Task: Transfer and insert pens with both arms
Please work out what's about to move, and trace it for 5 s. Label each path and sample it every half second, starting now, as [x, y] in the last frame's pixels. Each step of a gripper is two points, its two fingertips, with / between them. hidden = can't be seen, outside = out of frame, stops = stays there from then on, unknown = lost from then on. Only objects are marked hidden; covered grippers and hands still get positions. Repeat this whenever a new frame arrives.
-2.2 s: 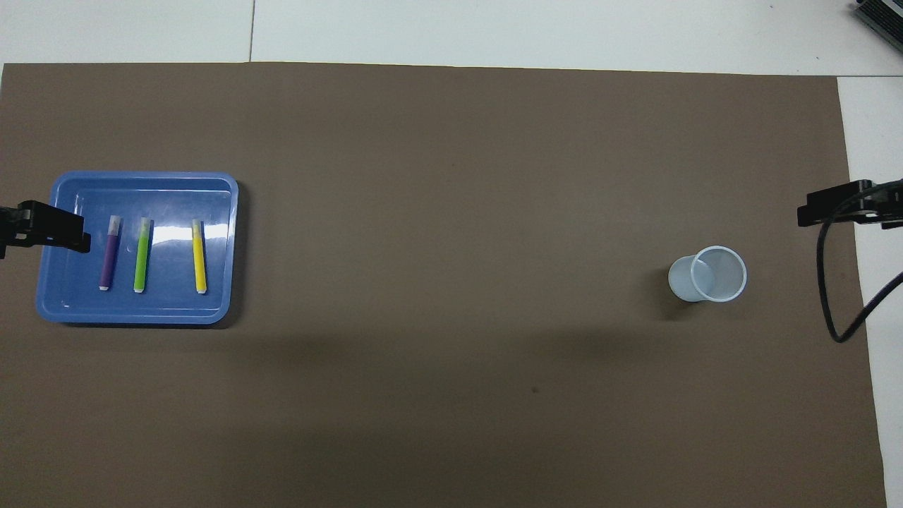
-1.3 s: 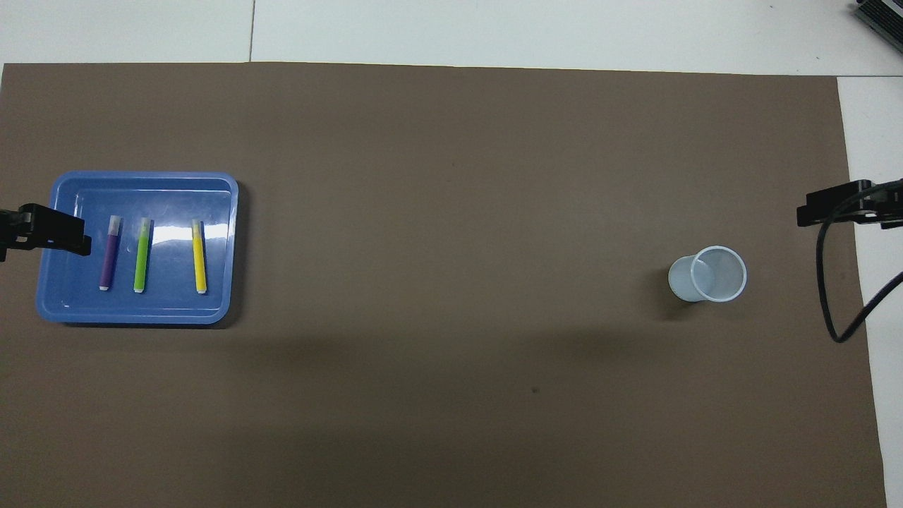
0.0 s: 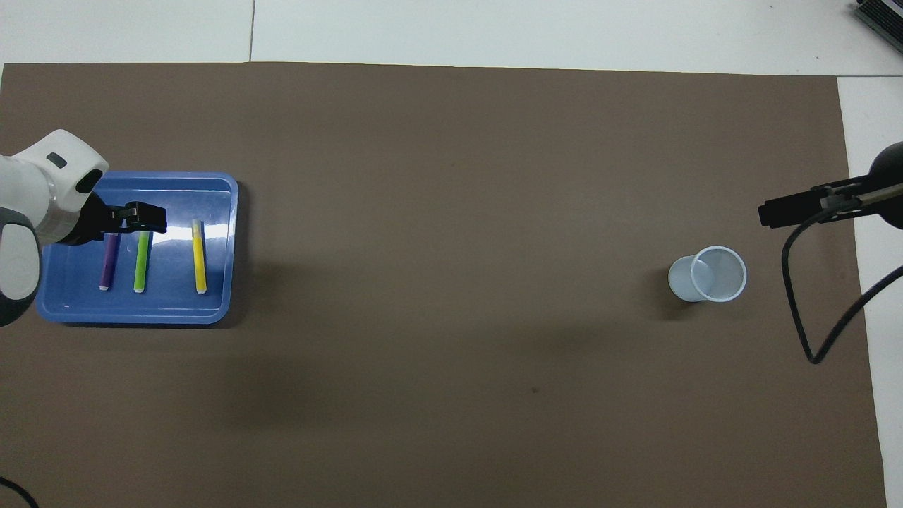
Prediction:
yellow pen: [199, 255] [199, 255] [199, 255] [198, 256] [198, 257] [182, 248] [242, 263] [302, 277] [326, 272] [341, 264] [356, 255]
robot's left gripper: [160, 225]/[101, 232] [191, 233]/[139, 245] [213, 235]/[166, 246] [211, 239]/[174, 248] [199, 241]/[190, 243] [183, 231]/[173, 235] [223, 248]/[215, 255] [313, 268]/[308, 278] [331, 264]/[328, 275] [348, 244]/[345, 256] [346, 244]/[344, 256]
robot's right gripper: [842, 198]/[765, 213] [797, 193]/[722, 211] [716, 214]/[648, 221] [651, 236]/[585, 236] [599, 247]/[538, 235] [520, 262]/[461, 249] [495, 263]/[443, 242] [440, 255]/[394, 233] [421, 250]/[377, 229] [397, 260]/[353, 245] [376, 259]/[360, 255]

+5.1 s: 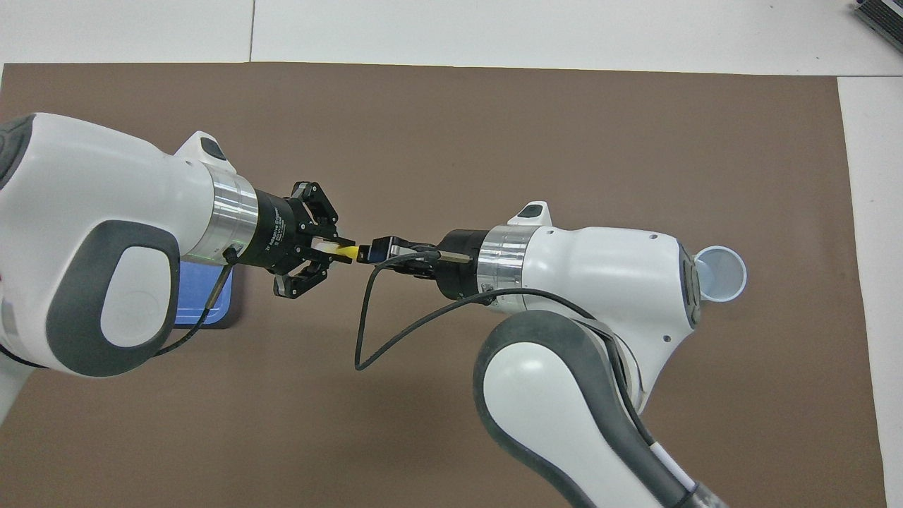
yellow pen: [358, 254] [361, 254] [374, 255] [423, 250] [548, 250] [676, 251] [726, 253] [731, 269] [724, 274] [716, 277] [708, 279]
robot's left gripper: [347, 244]/[345, 256] [346, 243]/[344, 255] [353, 238]/[347, 267] [334, 206]/[324, 274] [289, 192]/[278, 260] [234, 196]/[202, 255] [171, 234]/[114, 260] [145, 252]/[90, 253] [160, 243]/[107, 241] [152, 241]/[100, 239] [161, 244]/[110, 244]
robot's right gripper: [376, 259]/[360, 255] [374, 258]/[364, 255] [382, 260]/[372, 257] [466, 251]/[456, 250] [579, 249]/[567, 250] [693, 248]/[681, 249] [761, 254]/[748, 256] [751, 270]/[738, 271] [741, 275]/[729, 276] [733, 276]/[722, 276] [740, 274]/[710, 276]

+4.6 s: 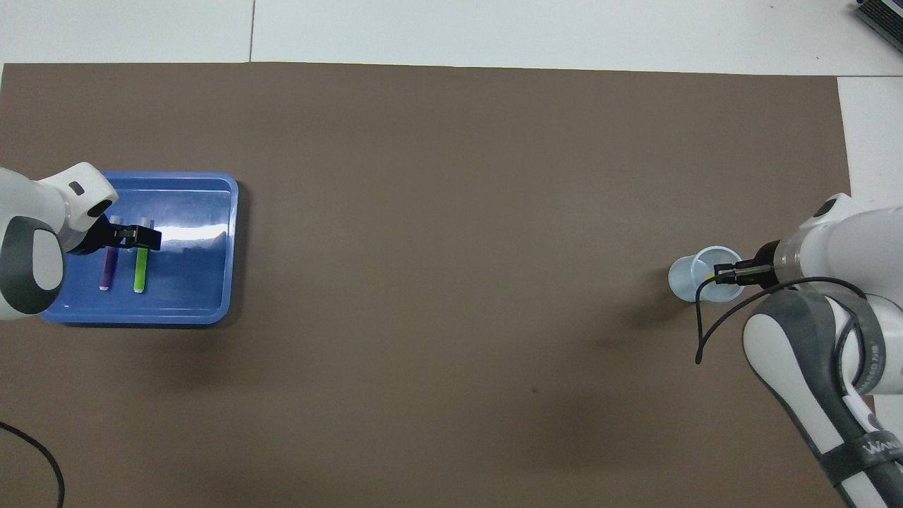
green pen: [142, 255] [142, 255] [142, 255] [142, 255] [142, 254] [152, 258] [198, 265] [284, 277] [360, 274] [390, 272] [394, 271]
robot's left gripper: [154, 242]/[102, 240] [163, 245]/[112, 245] [164, 250]/[123, 250] [159, 251]/[133, 251] [150, 251]/[141, 252] [152, 243]/[143, 246] [203, 256]/[195, 263] [296, 272]/[289, 282] [351, 262]/[348, 274] [384, 263]/[382, 276] [384, 263]/[381, 275]
robot's right gripper: [734, 275]/[718, 276] [741, 275]/[711, 277] [761, 280]/[729, 282] [733, 279]/[702, 280] [673, 273]/[640, 276] [609, 266]/[576, 271] [541, 262]/[507, 267] [478, 265]/[441, 272] [444, 271]/[406, 277] [418, 277]/[378, 283] [404, 277]/[391, 279]

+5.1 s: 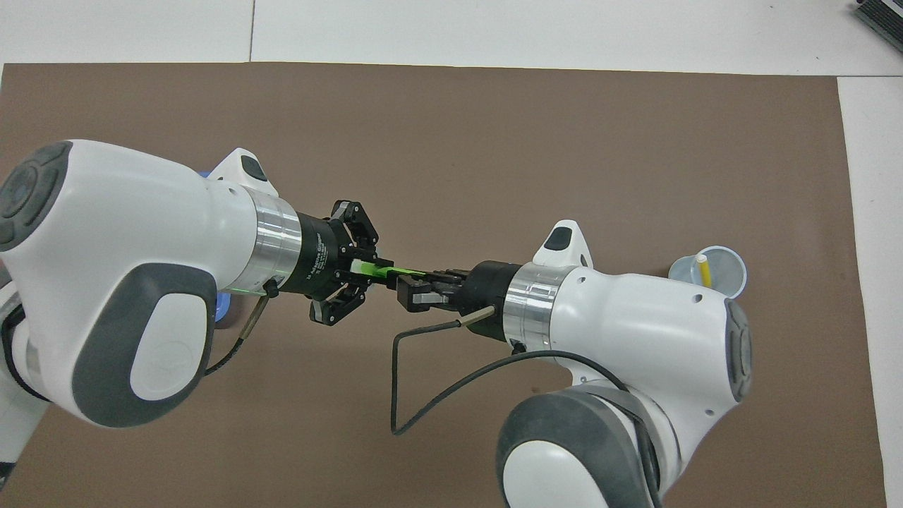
green pen: [394, 271] [395, 271] [401, 272] [413, 269] [535, 265] [644, 261] [712, 260] [734, 266] [730, 275] [722, 279] [714, 278]
robot's left gripper: [384, 263]/[382, 276] [385, 265]/[382, 277] [389, 250]/[379, 298] [344, 213]/[334, 284] [229, 173]/[231, 244] [168, 176]/[150, 243] [120, 226]/[70, 264] [95, 234]/[37, 241] [127, 236]/[73, 235] [126, 237]/[78, 236] [118, 239]/[95, 238]
robot's right gripper: [403, 278]/[391, 279] [404, 279]/[391, 281] [414, 277]/[402, 278] [426, 275]/[414, 277] [544, 261]/[532, 264] [661, 263]/[648, 267] [736, 256]/[721, 260] [762, 264]/[748, 268] [752, 273]/[738, 277] [741, 271]/[728, 275] [733, 268]/[720, 271]

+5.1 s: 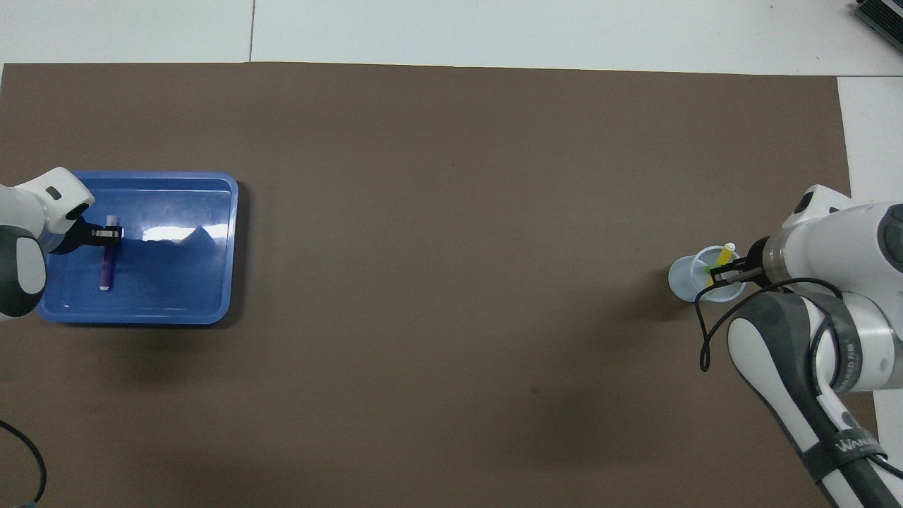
purple pen: [109, 253] [115, 247] [142, 263] [204, 284] [277, 294] [372, 282] [409, 271] [413, 272] stops
robot's left gripper: [115, 238]/[100, 238] [114, 230]/[105, 232] [135, 244]/[126, 250] [201, 263]/[192, 273] [308, 290]/[301, 302] [350, 267]/[349, 280] [390, 264]/[390, 277] [394, 262]/[395, 275] stops
robot's right gripper: [734, 268]/[721, 271] [767, 262]/[713, 277] [788, 262]/[728, 278] [743, 261]/[686, 276] [662, 263]/[613, 270] [581, 249]/[537, 253] [503, 241]/[459, 244] [479, 243]/[435, 247] [447, 253]/[405, 257] [436, 258]/[415, 260] [430, 261]/[419, 262]

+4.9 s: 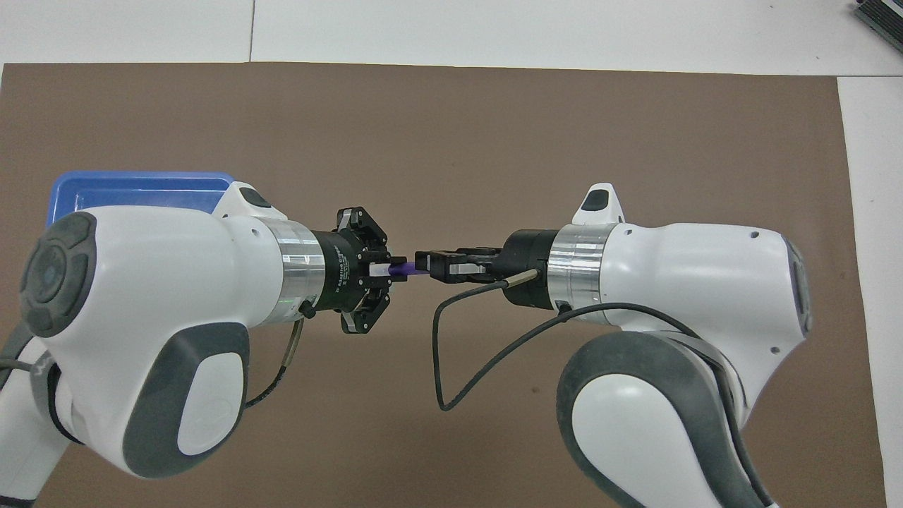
purple pen: [416, 270] [433, 272] [516, 265] [617, 257] [708, 256] [735, 266] [731, 272] [723, 272] [715, 268] stops
robot's left gripper: [397, 260]/[398, 273] [396, 251]/[397, 285] [347, 219]/[341, 292] [235, 220]/[205, 287] [138, 248]/[78, 289] [115, 257]/[51, 291] [104, 245]/[35, 265] [92, 224]/[19, 235] stops
robot's right gripper: [430, 260]/[419, 261] [442, 268]/[431, 270] [521, 255]/[510, 257] [640, 244]/[628, 247] [731, 242]/[719, 246] [747, 256]/[735, 260] [745, 263]/[733, 267] [738, 266]/[727, 270] [768, 256]/[716, 268] [791, 242]/[731, 256] [819, 224]/[753, 240]

